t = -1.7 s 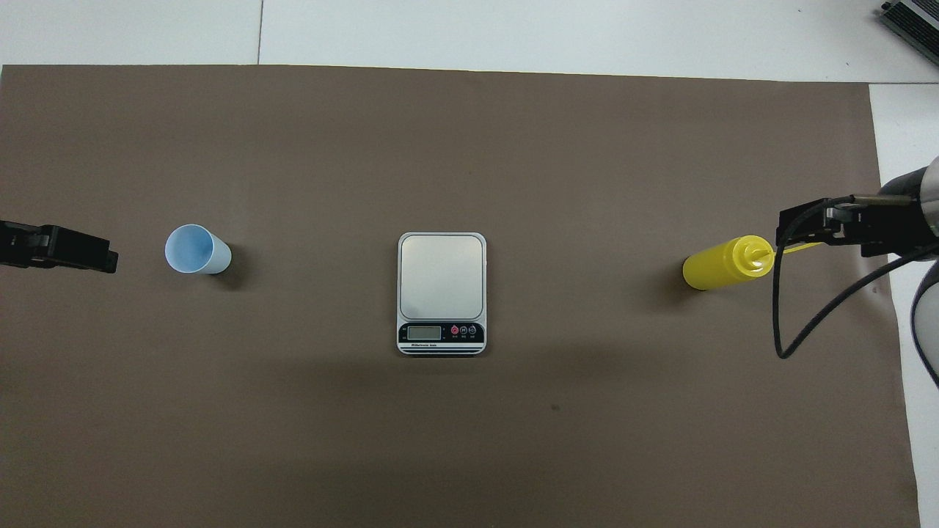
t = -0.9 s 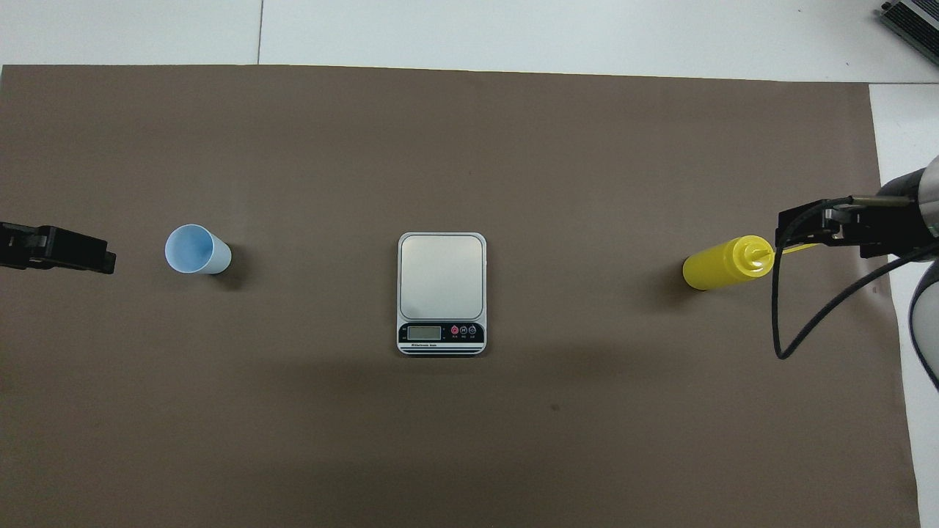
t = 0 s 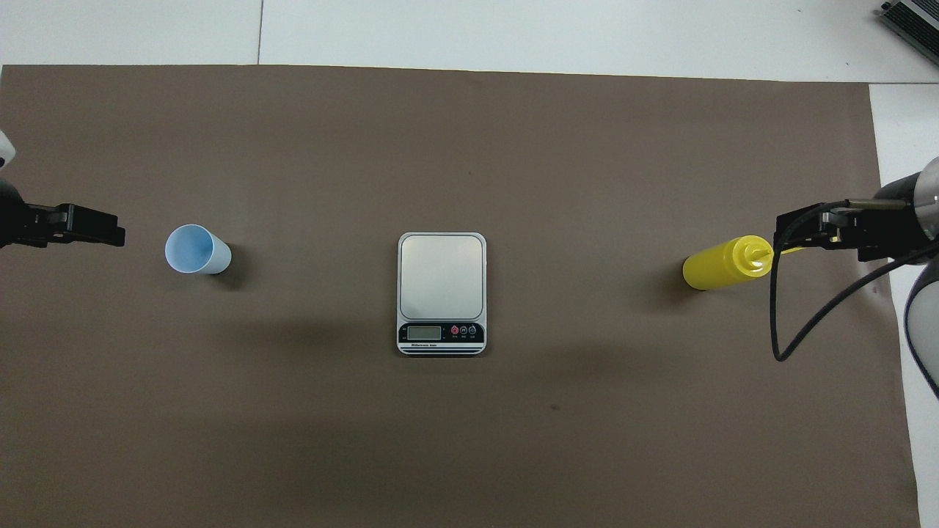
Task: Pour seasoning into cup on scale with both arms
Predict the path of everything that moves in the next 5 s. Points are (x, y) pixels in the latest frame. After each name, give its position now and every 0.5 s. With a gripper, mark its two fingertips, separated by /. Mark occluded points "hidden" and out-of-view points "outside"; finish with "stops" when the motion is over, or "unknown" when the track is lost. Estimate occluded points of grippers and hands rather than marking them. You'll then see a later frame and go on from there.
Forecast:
light blue cup: (197, 251) (197, 251) (197, 251) (197, 251) (197, 251) (195, 248) (192, 220) (228, 210) (355, 235) (393, 250) (431, 262)
robot's left gripper: (127, 228)/(57, 233) (164, 225)/(105, 237) (178, 238)/(125, 257) (190, 241)/(139, 260) (194, 246)/(149, 263) (178, 254)/(175, 255) (154, 223)/(152, 224) (230, 215)/(228, 215) (333, 240)/(331, 240) (389, 257)/(387, 257) (411, 264)/(409, 264)

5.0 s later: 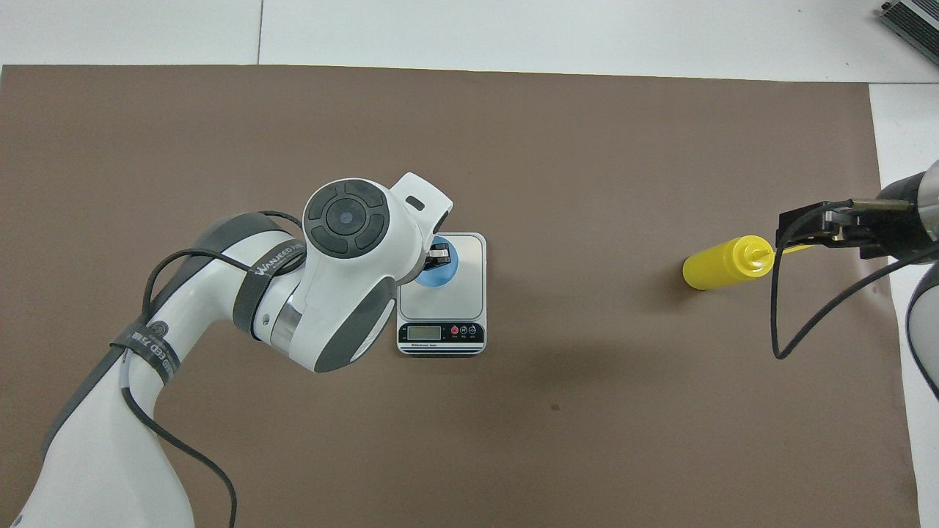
yellow squeeze bottle: (728, 263) (728, 263) (728, 263) (728, 263) (728, 263) (727, 263) (725, 262) (723, 258) (716, 256) (710, 255) (706, 253)
robot's left gripper: (412, 264)/(410, 265) (417, 268)/(415, 268) (420, 268)/(415, 269) (426, 250)/(381, 258) (353, 210)/(293, 226) (258, 221)/(189, 227) (163, 243)/(86, 244) (104, 256)/(19, 251) (101, 260)/(16, 258) stops
robot's right gripper: (863, 248)/(783, 238) (863, 248)/(783, 238) (863, 248)/(783, 238) (865, 248)/(785, 240) (872, 242)/(808, 254) (839, 241)/(803, 272) (793, 236)/(769, 273) (752, 236)/(731, 274) (728, 234)/(709, 273) (708, 226)/(689, 266) (702, 227)/(685, 263)

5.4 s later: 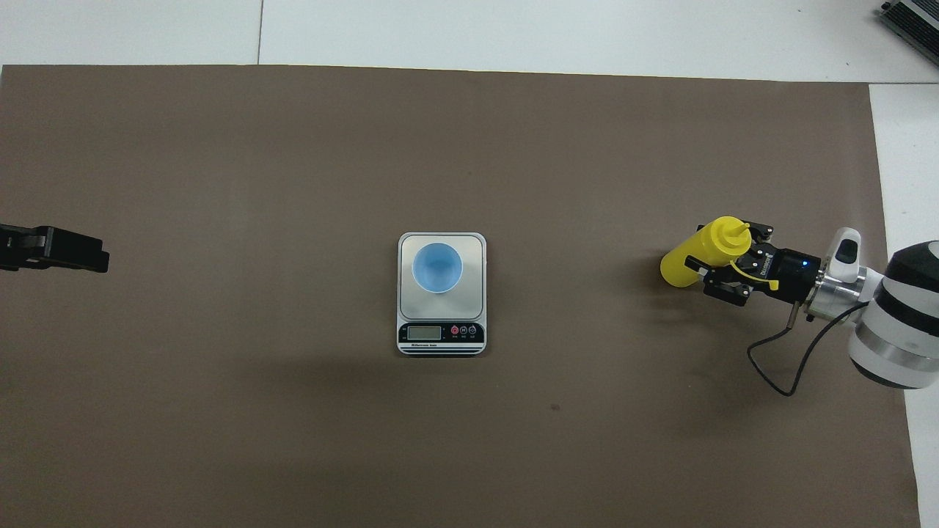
yellow squeeze bottle: (706, 252) (713, 229) (700, 209) (679, 199) (675, 201) (661, 200) (550, 205) (543, 204) (529, 206) (532, 210) (536, 213)
robot's right gripper: (698, 227)/(684, 254) (700, 204)/(689, 227) (684, 183)/(674, 209) (661, 191)/(652, 221) (665, 187)/(653, 219) (595, 187)/(583, 219) (540, 186)/(539, 218) (519, 190)/(525, 219) (510, 191)/(523, 217) (519, 196)/(534, 221) (521, 199)/(535, 225)

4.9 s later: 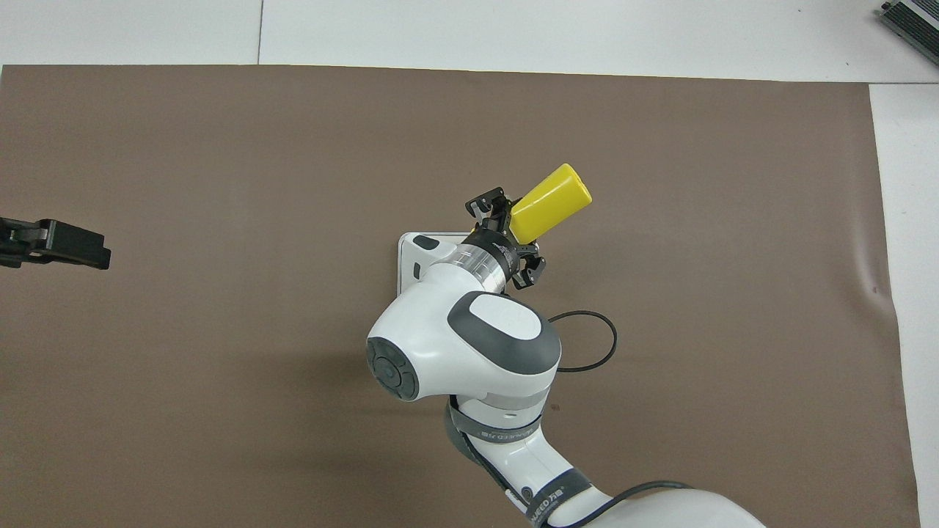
yellow squeeze bottle: (536, 213) (536, 216) (537, 214) (540, 213) (549, 214) (597, 217) (653, 217) (685, 237) (701, 254) (701, 260) (691, 265)
robot's right gripper: (521, 199)/(536, 224) (520, 199)/(534, 225) (520, 198)/(534, 225) (525, 198)/(535, 226) (564, 191)/(564, 223) (600, 197)/(593, 230) (640, 201)/(636, 232) (668, 221)/(660, 249) (685, 238)/(676, 264) (678, 244)/(669, 270) (678, 246)/(669, 272)

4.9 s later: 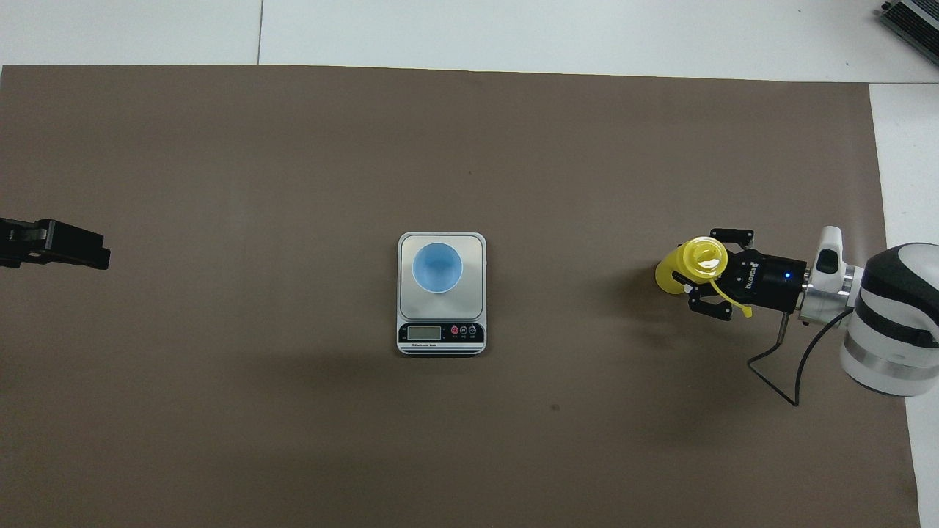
robot's right gripper: (678, 247)/(669, 272) (683, 241)/(670, 278) (710, 242)/(694, 292) (751, 261)/(744, 312) (810, 246)/(787, 292) (820, 241)/(765, 266) (873, 204)/(797, 225) (859, 235)/(780, 243) (828, 253)/(747, 259) (821, 255)/(740, 260) (821, 255)/(740, 260)

